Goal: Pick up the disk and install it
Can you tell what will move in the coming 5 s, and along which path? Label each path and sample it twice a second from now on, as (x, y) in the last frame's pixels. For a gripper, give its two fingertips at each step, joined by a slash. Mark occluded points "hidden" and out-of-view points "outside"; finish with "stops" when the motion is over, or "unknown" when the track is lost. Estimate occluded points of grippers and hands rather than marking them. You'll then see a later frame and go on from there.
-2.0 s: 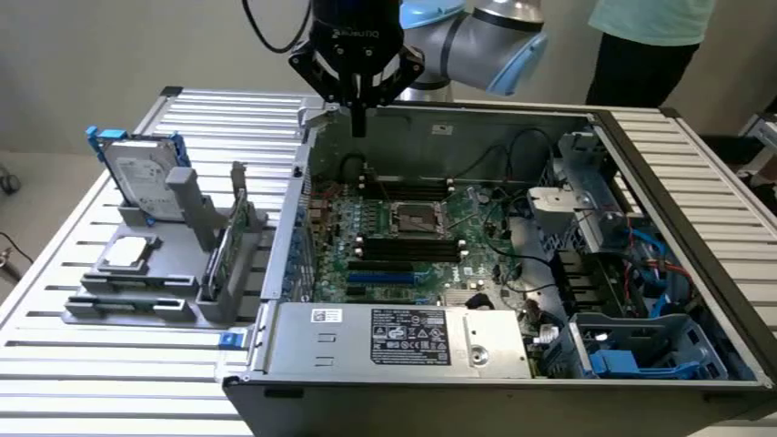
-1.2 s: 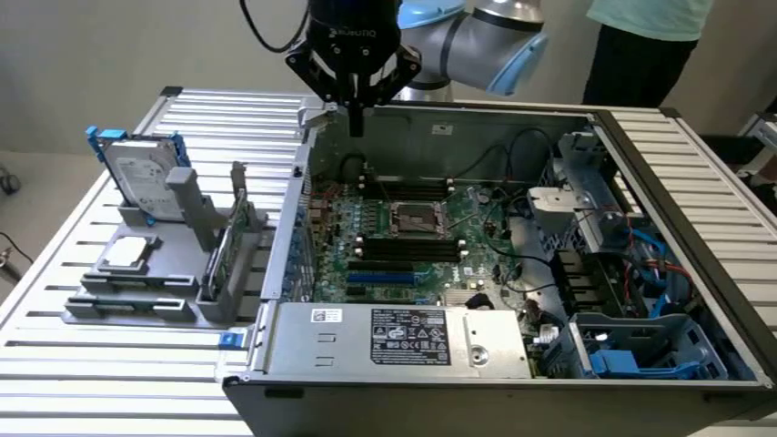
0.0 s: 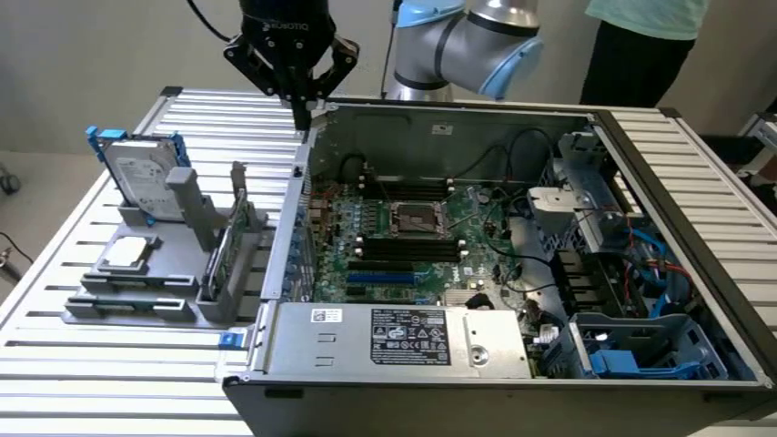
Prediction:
gripper: (312, 133)/(311, 133) (292, 129)/(291, 128) (273, 123)/(273, 123) (255, 119)/(255, 119) (238, 116)/(238, 116) (221, 113)/(221, 113) (205, 111)/(204, 111) (188, 112)/(187, 112) (171, 115)/(170, 115) (154, 119)/(153, 119) (136, 122)/(135, 122)

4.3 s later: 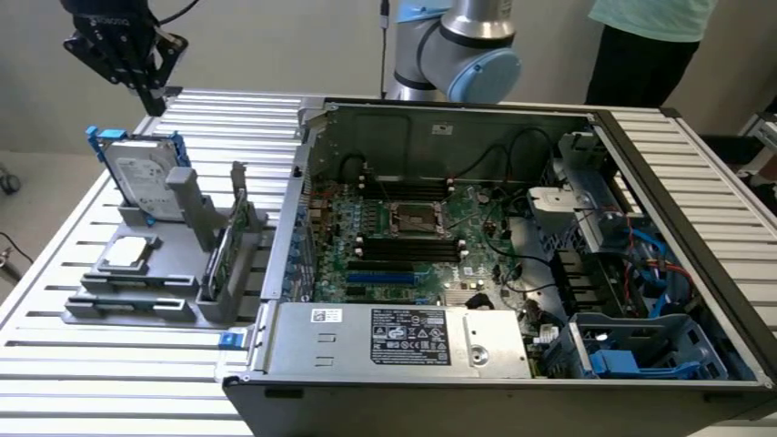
gripper: (160, 118)/(160, 118) (143, 121)/(142, 121) (125, 123)/(124, 123) (108, 123)/(108, 123) stops

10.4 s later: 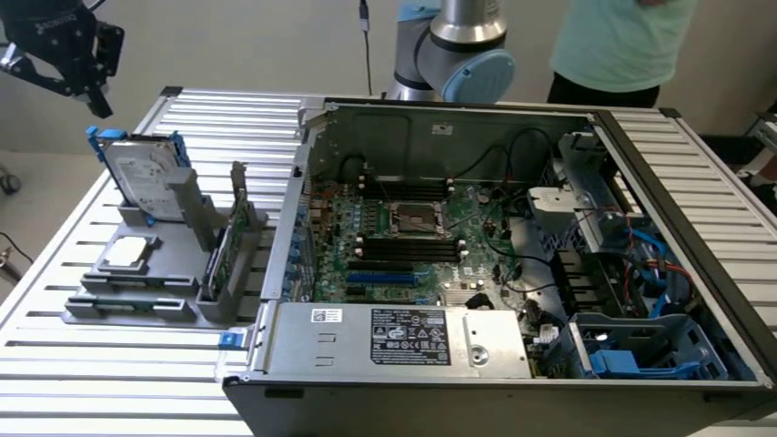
gripper: (107, 119)/(107, 120) (105, 119)/(105, 119) (105, 119)/(104, 119) (104, 119)/(104, 119) (102, 116)/(102, 116) (101, 113)/(100, 113) (101, 113)/(100, 114) (102, 115)/(101, 115) (106, 114)/(101, 121) (112, 115)/(101, 130) (116, 121)/(105, 136)

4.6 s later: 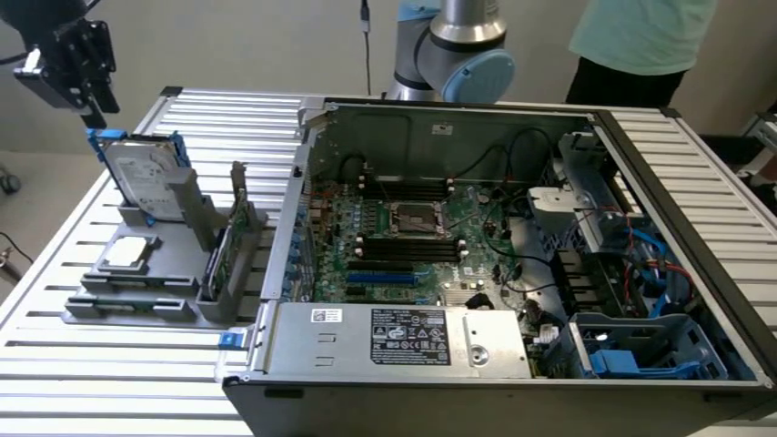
gripper: (113, 116)/(102, 131) (116, 122)/(105, 137) (120, 127)/(108, 144) (123, 131)/(110, 151) (125, 137)/(113, 157) (128, 143)/(116, 163) (130, 149)/(118, 168) (133, 154)/(121, 173) stops

